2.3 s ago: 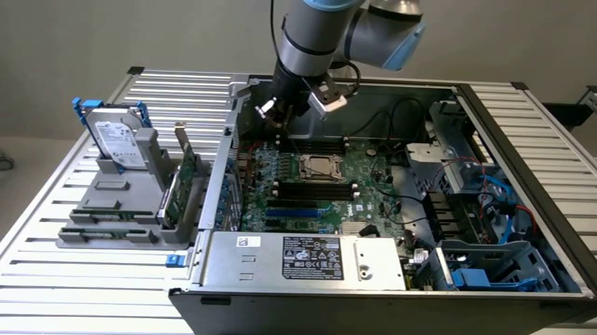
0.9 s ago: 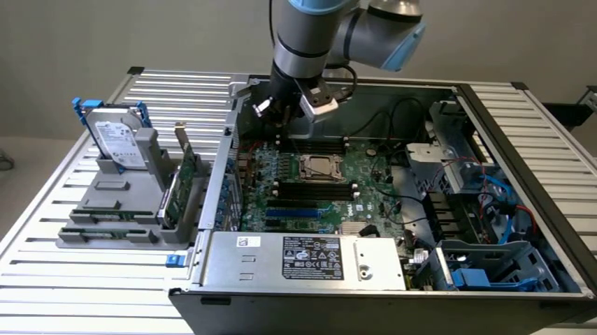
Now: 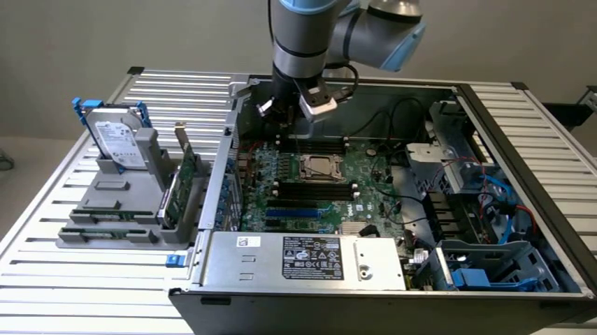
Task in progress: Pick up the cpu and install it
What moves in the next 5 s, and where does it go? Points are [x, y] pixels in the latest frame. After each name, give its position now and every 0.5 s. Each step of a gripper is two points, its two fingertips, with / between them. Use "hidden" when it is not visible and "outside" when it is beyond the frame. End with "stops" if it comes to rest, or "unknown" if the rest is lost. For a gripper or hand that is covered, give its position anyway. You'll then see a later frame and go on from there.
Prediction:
metal CPU socket lever: [298, 146] [302, 146] [306, 146] [309, 146] stops
gripper: [288, 130]/[288, 130] [293, 130]/[294, 130] [299, 130]/[299, 130] [304, 130]/[305, 130] [305, 133]/[305, 133] [305, 136]/[305, 136] [304, 139]/[305, 139] [304, 141]/[304, 141] [304, 144]/[304, 144] stops

